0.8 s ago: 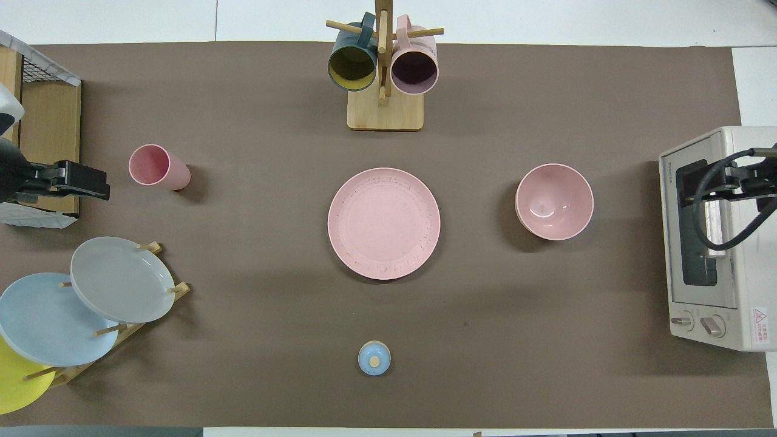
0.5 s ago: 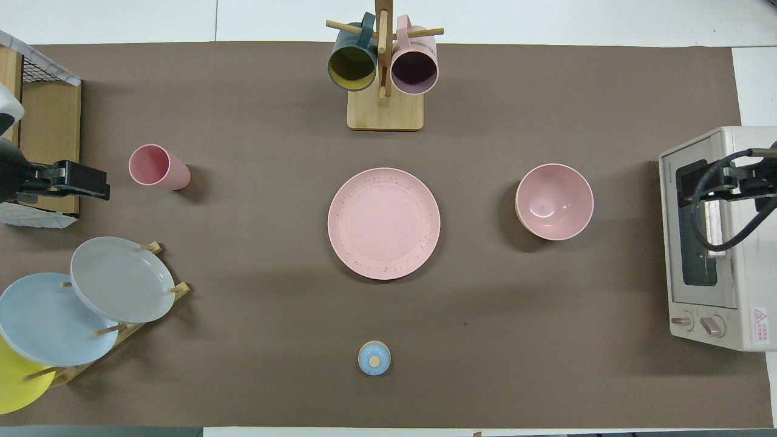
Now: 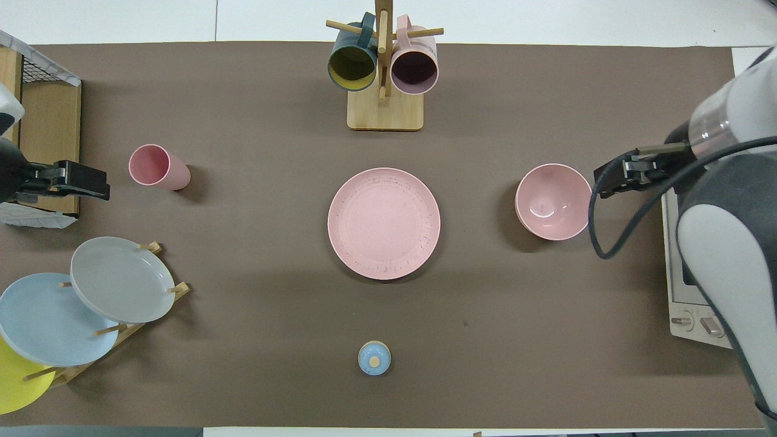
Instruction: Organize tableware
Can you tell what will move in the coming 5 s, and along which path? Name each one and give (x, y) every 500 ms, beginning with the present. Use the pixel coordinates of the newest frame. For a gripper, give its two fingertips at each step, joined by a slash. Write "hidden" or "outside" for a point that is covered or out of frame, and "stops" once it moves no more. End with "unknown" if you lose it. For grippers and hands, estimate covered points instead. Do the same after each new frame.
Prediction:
pink bowl: (554, 202) hidden hidden hidden hidden hidden hidden (378, 209) (377, 217) (386, 222) hidden
robot's left gripper: (101, 191)/(32, 194) (102, 187)/(34, 191) (111, 173)/(46, 177) (124, 164)/(63, 168) (124, 163)/(62, 167) (124, 163)/(63, 167) (160, 146)/(109, 151) (179, 150)/(133, 156) (189, 160)/(144, 167) (190, 165)/(153, 170) (173, 167)/(171, 167)
robot's right gripper: (676, 187)/(607, 191) (505, 168)/(450, 170) (532, 173)/(483, 178) (538, 198)/(493, 204) (528, 210)/(513, 213) (512, 194)/(510, 194) (387, 212)/(385, 212) (339, 215)/(337, 215) (341, 223)/(339, 223) (354, 229)/(352, 229) (376, 210)/(346, 210)

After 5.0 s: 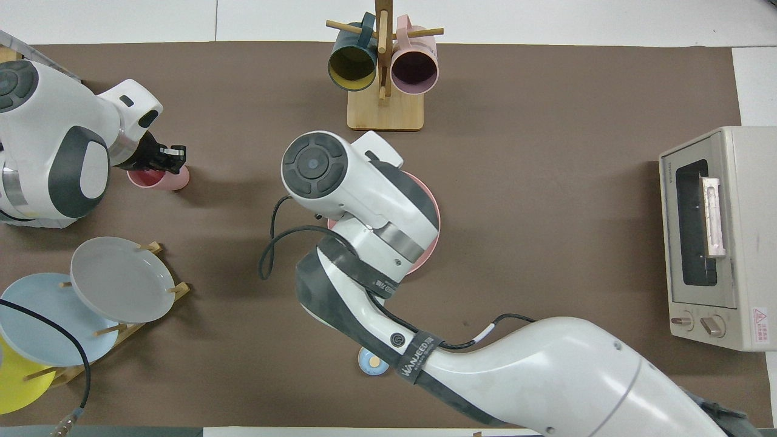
pink cup: (158, 170) (212, 167) (272, 169) hidden hidden hidden hidden hidden (387, 217) stops
robot's left gripper: (173, 167)/(171, 167) (155, 143)/(153, 143) (300, 153)/(298, 155) (391, 193)/(389, 194) (394, 195)/(392, 196) (400, 205)/(398, 206) (405, 191)/(380, 204) (281, 133)/(226, 160) (85, 147)/(13, 162) (92, 186)/(22, 193) (90, 189)/(19, 196)
robot's right gripper: (376, 210)/(346, 210) (548, 161)/(483, 165) (647, 192)/(580, 197) (680, 189)/(615, 195) (698, 190)/(636, 194) (709, 195)/(646, 197) (730, 196)/(667, 195) (735, 193)/(670, 191) stops

